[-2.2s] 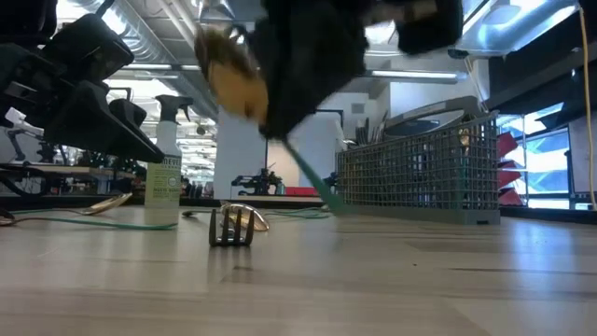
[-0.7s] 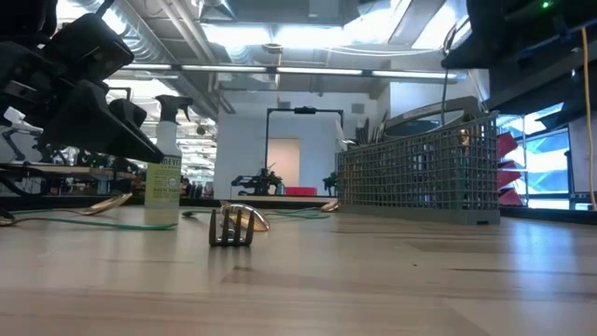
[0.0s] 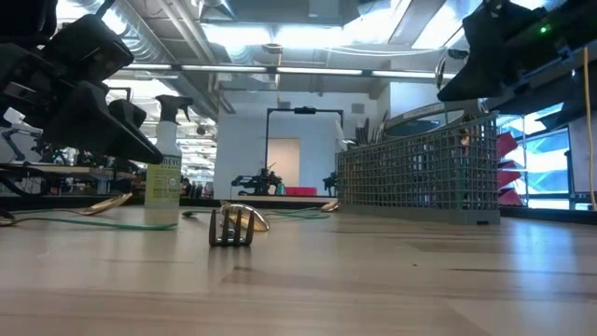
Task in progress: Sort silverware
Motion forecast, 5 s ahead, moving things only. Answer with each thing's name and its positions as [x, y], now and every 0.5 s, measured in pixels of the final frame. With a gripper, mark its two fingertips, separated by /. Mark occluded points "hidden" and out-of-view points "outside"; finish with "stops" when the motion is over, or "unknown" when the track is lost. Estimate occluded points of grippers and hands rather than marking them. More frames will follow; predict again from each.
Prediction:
gold spoon with green handle: [445, 113] [452, 131] [459, 150] [463, 161] stops
gold spoon with green handle: [279, 212] [279, 212] [279, 212] [279, 212] [279, 212] [282, 213] [323, 182] hidden hidden hidden hidden
robot's right gripper: [438, 98]/[439, 99] [432, 69]/[439, 72] outside [282, 137]/[282, 134] [268, 205]/[264, 202] [276, 221]/[275, 221] [309, 193]/[308, 193] [498, 8]/[498, 8] outside outside outside

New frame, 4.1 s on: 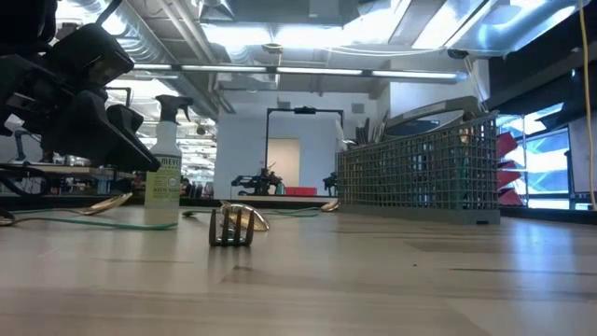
gold spoon with green handle: hidden hidden hidden [445, 41] [451, 70] [451, 93] [445, 127] [441, 153] stops
robot's right gripper: outside outside [437, 7]/[437, 7] [435, 35]/[435, 35] [443, 77]/[443, 77] [439, 92]/[439, 92] [438, 91]/[443, 93] [437, 75]/[447, 78] [360, 21]/[367, 27] [265, 150]/[269, 148] [260, 209]/[259, 206]

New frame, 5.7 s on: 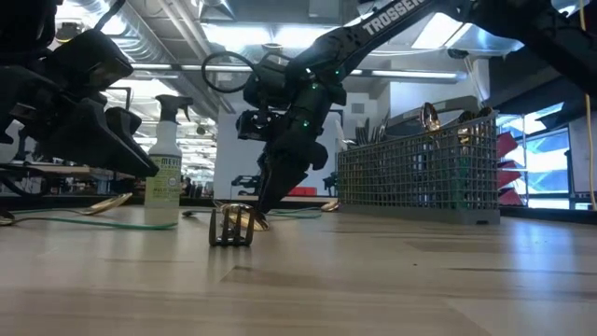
gold spoon with green handle: [267, 212] [267, 212] [267, 212] [269, 213] [271, 213] [273, 214] [273, 214] hidden hidden hidden [448, 40]
robot's right gripper: [261, 211]/[258, 211] [254, 197]/[252, 199] [269, 214]/[266, 213] [272, 209]/[269, 209] [258, 193]/[256, 193] [278, 226]/[276, 225] [292, 211]/[292, 211] [332, 82]/[332, 82] outside [388, 7]/[388, 7] [442, 28]/[442, 28]

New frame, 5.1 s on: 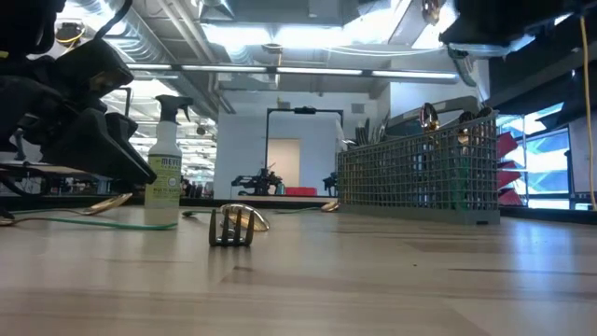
gold spoon with green handle: [448, 40] [444, 74] [441, 97] [441, 128] [440, 153] stops
gold spoon with green handle: [230, 217] [230, 217] [230, 217] [230, 217] [230, 217] [230, 217] [231, 217] [230, 211] [295, 134] [346, 47] [374, 56]
robot's left gripper: [154, 181]/[148, 181] [154, 181]/[148, 182] [154, 181]/[149, 182] [156, 180]/[151, 181] [204, 143]/[202, 143] [219, 170]/[209, 175] [232, 207]/[211, 222] [230, 221]/[228, 222] [285, 154]/[285, 154] [361, 9]/[361, 9] [401, 41]/[401, 41]
robot's right gripper: [441, 38]/[441, 38] [435, 70]/[435, 70] [428, 87]/[434, 88] [418, 48]/[427, 49] [388, 34]/[393, 39] [410, 51]/[408, 60] [433, 71]/[426, 81] [446, 72]/[437, 82] outside [566, 29]/[552, 37] [552, 77]/[542, 84]

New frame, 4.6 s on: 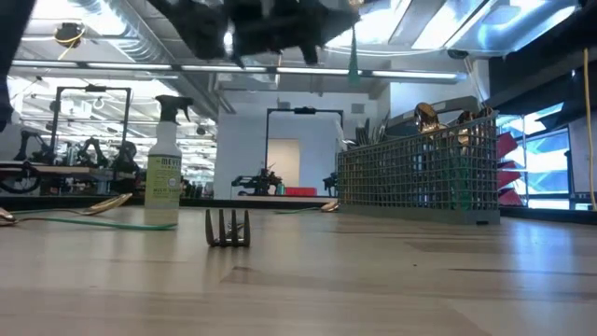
gold spoon with green handle: [354, 30] [379, 62] [404, 94] [414, 126] [423, 151] stops
robot's left gripper: [362, 18]/[362, 18] [403, 49]/[403, 49] [408, 79]/[408, 79] [417, 109]/[418, 106] [411, 107]/[416, 92] [377, 35]/[375, 22] [326, 119]/[333, 119] [321, 186]/[329, 186] [311, 201]/[326, 201] [311, 210]/[325, 210] [313, 212]/[321, 212]
robot's right gripper: [553, 49]/[542, 55] [550, 81]/[541, 88] [542, 78]/[535, 87] [541, 78]/[533, 85] [542, 78]/[533, 86] [545, 72]/[536, 82] [528, 73]/[521, 81] [524, 86]/[518, 94] stops

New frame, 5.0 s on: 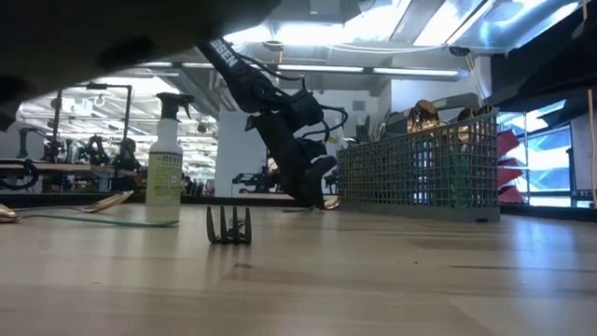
robot's left gripper: [313, 212]/[321, 212] [311, 212]/[315, 212] [312, 211]/[316, 212] [312, 206]/[313, 206] [314, 201]/[325, 200] [311, 210]/[324, 211] [312, 212]/[318, 213] [315, 208]/[315, 208] [316, 208]/[317, 208] [317, 206]/[325, 205] [320, 206]/[325, 206]

